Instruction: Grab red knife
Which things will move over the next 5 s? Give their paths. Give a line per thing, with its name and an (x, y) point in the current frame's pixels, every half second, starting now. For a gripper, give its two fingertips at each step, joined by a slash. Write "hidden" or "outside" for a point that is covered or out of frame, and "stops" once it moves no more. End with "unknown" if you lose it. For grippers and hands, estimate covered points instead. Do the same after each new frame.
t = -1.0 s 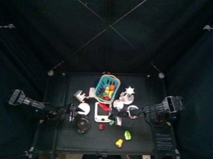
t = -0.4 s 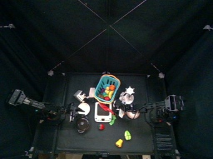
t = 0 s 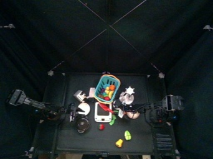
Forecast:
red plastic knife: (107, 109) (106, 109) (105, 110) (105, 112) (104, 114) (102, 115) (103, 115) (105, 114) stops
robot's left gripper: (85, 111)/(84, 117) (85, 111)/(84, 117) (85, 111)/(84, 117) (85, 111)/(84, 117) (85, 110)/(85, 117) (90, 111)/(90, 117) (93, 112)/(92, 118) (93, 114)/(92, 121) (95, 110)/(95, 117) (95, 111)/(95, 116) (95, 112)/(95, 115)
robot's right gripper: (112, 114)/(114, 108) (111, 115)/(113, 109) (112, 115)/(112, 111) (111, 116)/(112, 112) (111, 117)/(111, 113) (111, 115)/(111, 114) (111, 114)/(111, 113) (112, 114)/(112, 112) (112, 112)/(112, 111) (112, 112)/(112, 110) (111, 114)/(111, 113)

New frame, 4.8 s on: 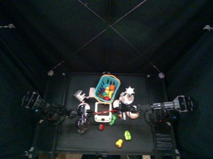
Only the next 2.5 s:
red plastic knife: (104, 112) (103, 113) (102, 115) (102, 118) (101, 121) (101, 123)
robot's left gripper: (95, 111)/(95, 115) (94, 113)/(94, 115) (95, 116)/(95, 118) (96, 121)/(96, 123) stops
robot's right gripper: (112, 112)/(111, 111) (111, 116)/(111, 115) (111, 120)/(111, 119) (111, 123)/(111, 122) (111, 124)/(111, 124) (111, 126)/(111, 125)

